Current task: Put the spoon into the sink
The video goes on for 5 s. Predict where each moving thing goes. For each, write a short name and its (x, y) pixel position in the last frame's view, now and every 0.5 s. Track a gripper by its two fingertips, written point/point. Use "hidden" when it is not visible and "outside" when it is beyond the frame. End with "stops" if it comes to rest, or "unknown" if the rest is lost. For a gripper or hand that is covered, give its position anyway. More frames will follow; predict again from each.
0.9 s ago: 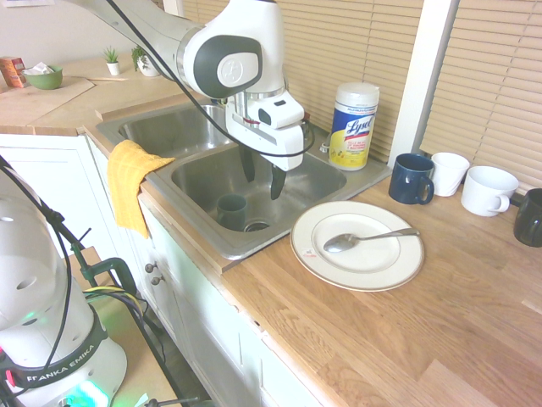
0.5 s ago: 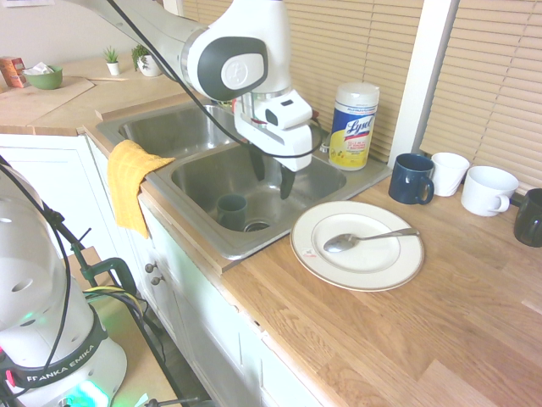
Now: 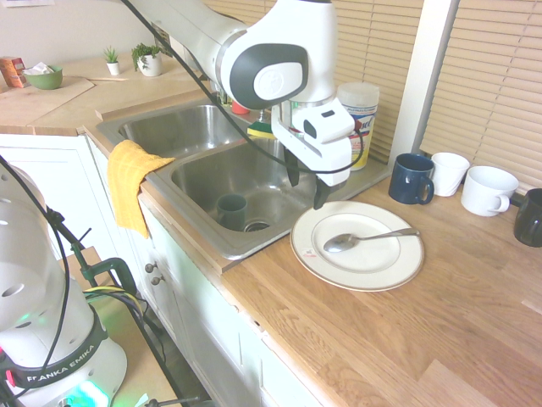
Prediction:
metal spoon: (368, 239) (368, 239) (368, 239) (368, 239) (368, 237) (368, 235) (367, 229) (365, 217) (364, 205) (313, 171) (257, 177)
robot gripper: (294, 186)/(317, 209) (324, 200)/(345, 226) (340, 212)/(360, 240) (351, 223)/(370, 249) (355, 229)/(368, 246) (360, 234)/(367, 243) (362, 232)/(365, 236) (361, 219)/(364, 223) (359, 206)/(363, 210) (309, 171)/(313, 173) (255, 179)/(258, 181)

